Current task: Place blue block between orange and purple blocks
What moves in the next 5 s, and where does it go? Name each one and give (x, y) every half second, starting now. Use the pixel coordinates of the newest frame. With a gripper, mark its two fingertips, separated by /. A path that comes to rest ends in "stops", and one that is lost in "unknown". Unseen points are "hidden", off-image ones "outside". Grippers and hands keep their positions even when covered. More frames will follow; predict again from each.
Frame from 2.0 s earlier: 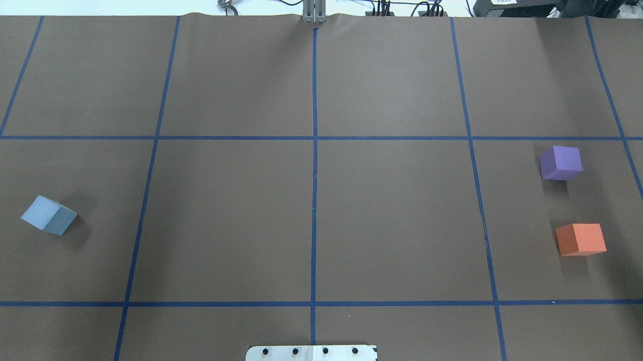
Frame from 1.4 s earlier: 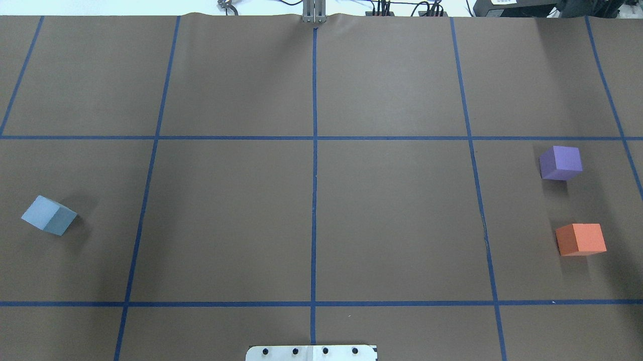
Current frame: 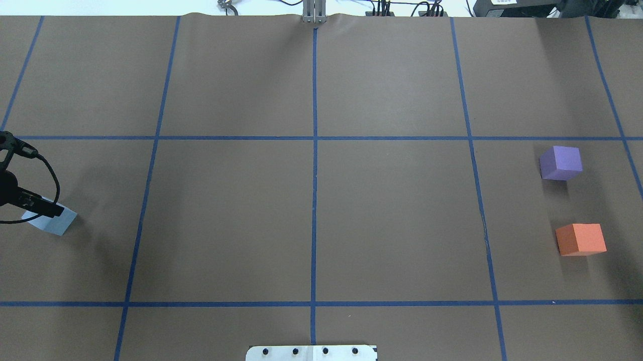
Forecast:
light blue block: (49, 216) (49, 216) (75, 208) (121, 195) (171, 182) (289, 182) (310, 188) (318, 190) stops
robot's left gripper: (28, 197)/(60, 212) (32, 205)/(64, 221) (43, 216)/(65, 227) (71, 212)/(90, 222) (164, 184)/(186, 189) (274, 183)/(299, 184) (305, 188)/(332, 188) (301, 185)/(337, 185) (283, 153)/(323, 156) (168, 119)/(206, 132) (34, 95)/(69, 115)
robot's right gripper: outside outside outside outside outside outside outside outside outside outside (528, 120)/(568, 126)

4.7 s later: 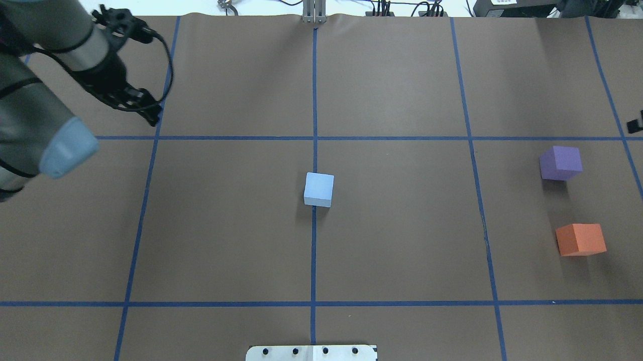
light blue block: (318, 190) (318, 190) (318, 190) (318, 190) (318, 190) (318, 190) (318, 190) (362, 167) (409, 142) (495, 145) (569, 160)
robot's left gripper: (121, 106)/(157, 123) (6, 102)/(41, 121) outside outside outside outside outside outside outside outside outside
robot's right gripper: (629, 128)/outside (475, 124)/(516, 132) (360, 155)/(404, 165) (309, 178)/(350, 186) (298, 184)/(336, 190) (303, 188)/(339, 192) (302, 194)/(337, 198) (316, 182)/(340, 185) (380, 147)/(406, 150) (492, 138)/(518, 137) (559, 166)/(585, 167)

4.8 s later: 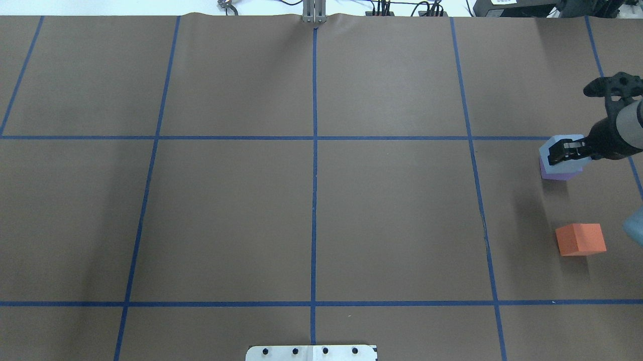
light blue block: (563, 154) (581, 171) (577, 185) (571, 198) (569, 203) stops
robot's right gripper: (547, 159)/(573, 158) (568, 176)/(593, 179) (565, 196)/(590, 199) (557, 206)/(582, 208) (557, 208)/(582, 210) (552, 207)/(585, 210) (557, 199)/(595, 201) (616, 182)/outside outside outside outside

